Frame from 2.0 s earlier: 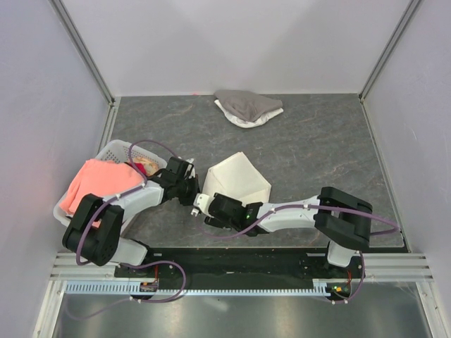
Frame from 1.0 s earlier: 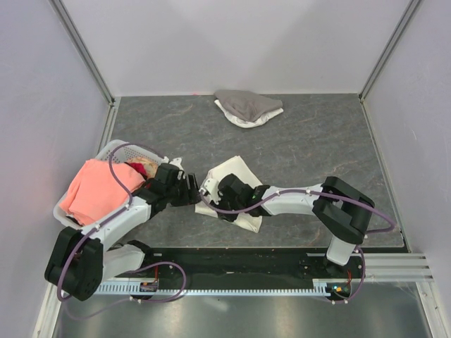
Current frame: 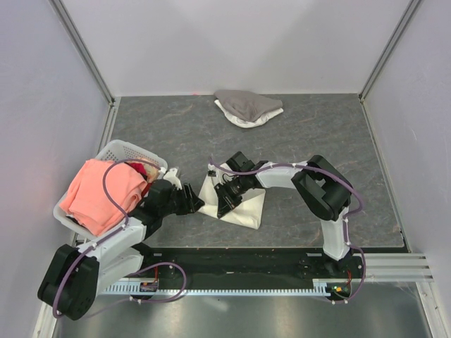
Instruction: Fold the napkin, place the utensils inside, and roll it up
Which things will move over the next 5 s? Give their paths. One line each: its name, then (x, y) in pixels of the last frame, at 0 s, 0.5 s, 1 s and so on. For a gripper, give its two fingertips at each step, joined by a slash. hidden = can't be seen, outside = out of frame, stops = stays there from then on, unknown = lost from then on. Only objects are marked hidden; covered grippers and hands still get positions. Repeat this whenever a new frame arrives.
robot's left gripper: (194, 203)/(203, 202) (201, 201)/(201, 201) (202, 201)/(202, 201) (202, 202)/(202, 202) (202, 202)/(202, 202) (201, 200)/(201, 200) (204, 201)/(204, 201) (204, 201)/(204, 201) (204, 201)/(204, 201) (201, 200)/(207, 199) (189, 201)/(202, 198)
robot's right gripper: (219, 217)/(220, 216) (217, 217)/(220, 215) (227, 205)/(236, 194) (241, 218)/(250, 205) (245, 219)/(251, 211) (244, 221)/(246, 217) (229, 214)/(237, 199) (219, 218)/(224, 203) (220, 215)/(224, 202) (221, 209)/(222, 206) (220, 214)/(221, 212)

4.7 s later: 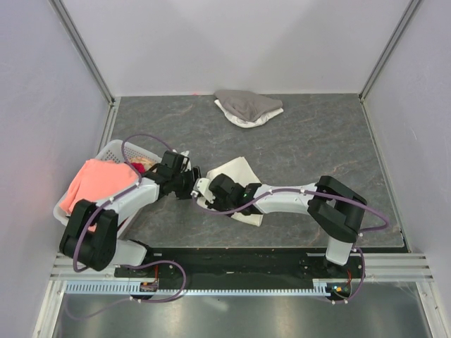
cream cloth napkin: (234, 194) (234, 196) (235, 198) (235, 200) (235, 199) (234, 197) (234, 196) (234, 197) (235, 200) stops
robot's left gripper: (195, 196)/(207, 194) (189, 202)/(201, 200) (196, 201)/(204, 200) (201, 202)/(201, 202) (202, 201)/(202, 201) (202, 202)/(202, 202) (202, 203)/(202, 203) (195, 195)/(205, 194) (192, 200)/(202, 199) (194, 200)/(203, 199) (200, 200)/(203, 199)
robot's right gripper: (220, 210)/(221, 207) (220, 214)/(221, 212) (219, 215)/(220, 215) (219, 216)/(220, 214) (221, 207)/(228, 197) (222, 221)/(227, 206) (223, 219)/(227, 207) (223, 214)/(225, 210) (224, 216)/(225, 213) stops

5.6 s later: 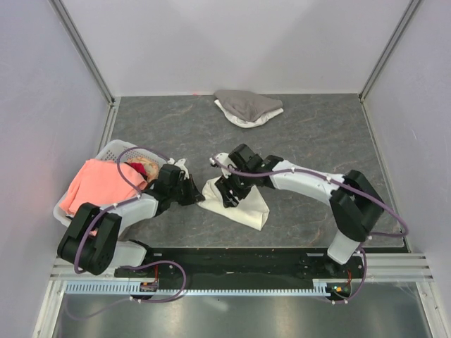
robot's right gripper: (225, 206)/(233, 196) (224, 217)/(231, 201) (226, 217)/(233, 202) (242, 209)/(255, 196) (246, 225)/(257, 212) (251, 225)/(256, 221) (253, 224)/(255, 223) (254, 222)/(263, 220) (244, 214)/(256, 202) (225, 220)/(233, 204) (227, 217)/(233, 204)

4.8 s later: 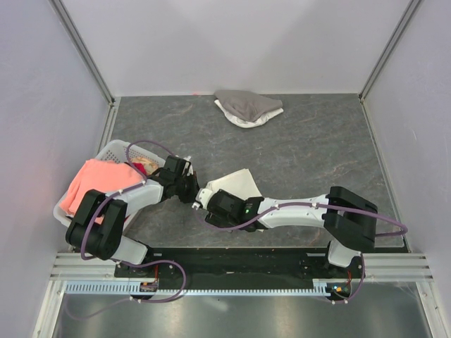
cream cloth napkin: (237, 200) (237, 200) (237, 202) (234, 207) (233, 210) (233, 211) (233, 211) (230, 205) stops
robot's left gripper: (205, 200)/(205, 200) (205, 199)/(205, 199) (193, 193)/(202, 191) (190, 202)/(200, 200) (195, 203)/(199, 203) (196, 205)/(201, 204) (199, 207)/(202, 206) stops
robot's right gripper: (224, 220)/(231, 204) (227, 216)/(231, 208) (227, 215)/(228, 211) (223, 218)/(224, 217) (224, 224)/(225, 223) (225, 224)/(226, 223) (225, 224)/(226, 223) (227, 215)/(234, 209) (232, 221)/(242, 204) (232, 227)/(238, 210) (227, 222)/(232, 207)

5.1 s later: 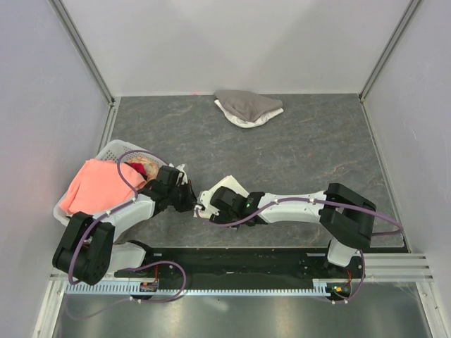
cream cloth napkin: (230, 204) (230, 206) (231, 206) (234, 208) (234, 210) (234, 209) (234, 208) (233, 208) (233, 209) (231, 212) (228, 216)
robot's left gripper: (201, 207)/(201, 207) (197, 204)/(203, 203) (190, 203)/(201, 201) (191, 201)/(202, 199) (201, 202)/(205, 202) (205, 201)/(205, 201) (203, 203)/(203, 203) (203, 204)/(203, 204) (203, 204)/(203, 204) (192, 200)/(203, 198) (193, 203)/(201, 202)
robot's right gripper: (228, 222)/(232, 209) (227, 217)/(230, 211) (225, 214)/(227, 211) (227, 216)/(229, 215) (228, 218)/(230, 218) (229, 212)/(235, 209) (221, 214)/(229, 199) (221, 218)/(227, 203) (224, 215)/(227, 207) (223, 216)/(225, 212) (218, 219)/(220, 216)

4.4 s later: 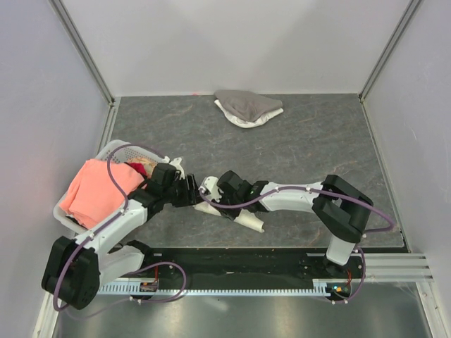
cream cloth napkin: (231, 212) (229, 215) (227, 218) (228, 216) (228, 215) (228, 217) (226, 219) (225, 222) (227, 223) (230, 220) (230, 219)
robot's left gripper: (193, 200)/(204, 198) (193, 203)/(201, 202) (196, 207)/(199, 206) (199, 207)/(199, 207) (199, 207)/(199, 207) (199, 208)/(199, 208) (194, 203)/(204, 202) (188, 199)/(200, 198) (189, 207)/(199, 206) (199, 208)/(199, 208) (199, 207)/(199, 207)
robot's right gripper: (223, 216)/(225, 211) (218, 219)/(220, 216) (218, 222)/(220, 219) (224, 215)/(231, 206) (220, 224)/(226, 207) (220, 224)/(226, 208) (218, 221)/(220, 216) (218, 224)/(219, 221) (220, 224)/(222, 223) (222, 222)/(226, 219) (220, 218)/(228, 201)

